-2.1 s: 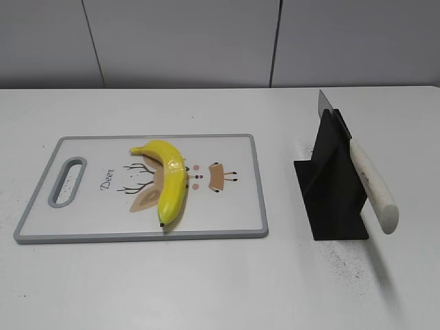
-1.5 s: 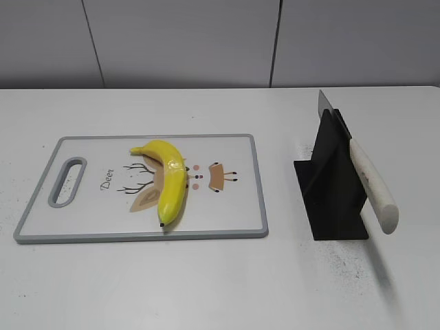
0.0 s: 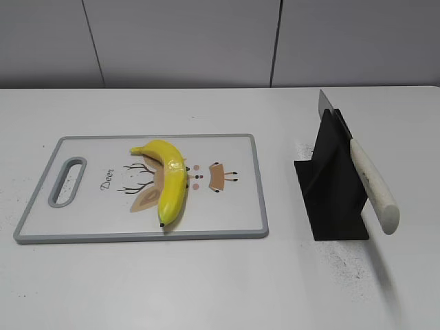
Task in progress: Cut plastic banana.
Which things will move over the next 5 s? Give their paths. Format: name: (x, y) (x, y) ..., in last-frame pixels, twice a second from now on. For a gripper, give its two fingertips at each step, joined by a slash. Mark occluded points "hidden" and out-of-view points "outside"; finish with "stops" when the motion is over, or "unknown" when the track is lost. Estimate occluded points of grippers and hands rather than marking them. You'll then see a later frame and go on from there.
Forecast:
white-handled knife: (358, 161) (358, 161) (359, 161) (359, 160) (360, 123) (360, 76) (297, 81) (213, 114) (178, 115) (165, 110) (165, 101)
robot's left gripper: outside outside outside outside outside outside outside outside (46, 81)/(55, 123) (83, 110)/(81, 148) (84, 124)/(84, 125)
robot's right gripper: outside (433, 175)/outside (359, 200)/(404, 192) (362, 205)/(376, 203) (367, 175)/(382, 174) (379, 95)/(394, 95) (351, 100)/(358, 91) (284, 124)/(285, 114) (249, 108)/(249, 100) (242, 108)/(241, 99) (237, 98)/(237, 89)

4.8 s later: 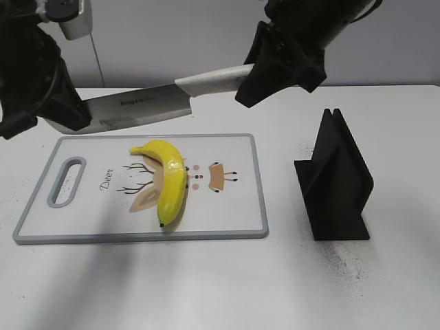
white-handled knife: (164, 101) (169, 102) (190, 137) (195, 149) (195, 117) (189, 92) (192, 82) (207, 84) (229, 78) (264, 60) (318, 78)
robot's left gripper: (84, 121)/(84, 127) (93, 120)/(93, 121) (119, 144)/(119, 144) (132, 176)/(132, 176) (127, 141)/(127, 141) (102, 94)/(102, 94) (100, 86)/(100, 102) (98, 15)/(112, 65) outside outside outside
robot's right gripper: (237, 99)/(237, 90) (249, 110)/(250, 102) (262, 153)/(264, 144) (258, 181)/(261, 172) (261, 142)/(264, 132) (267, 100)/(270, 88) (271, 99)/(273, 88) (278, 99)/(280, 91) (282, 97)/(286, 90) (292, 88)/(302, 84) (342, 117)/(354, 116)

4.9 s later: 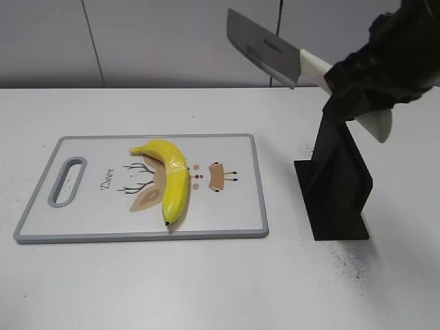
white-handled knife: (306, 72) (356, 98) (394, 124) (388, 136) (379, 142) (371, 150) (365, 162) (362, 169) stops
robot's right gripper: (328, 116)/(340, 113) (385, 134)/(400, 134) (413, 197)/(428, 198) (391, 204)/(405, 205) (372, 209)/(386, 209) (374, 199)/(387, 201) (370, 215)/(384, 216) (344, 187)/(399, 190) (408, 87)/outside outside outside

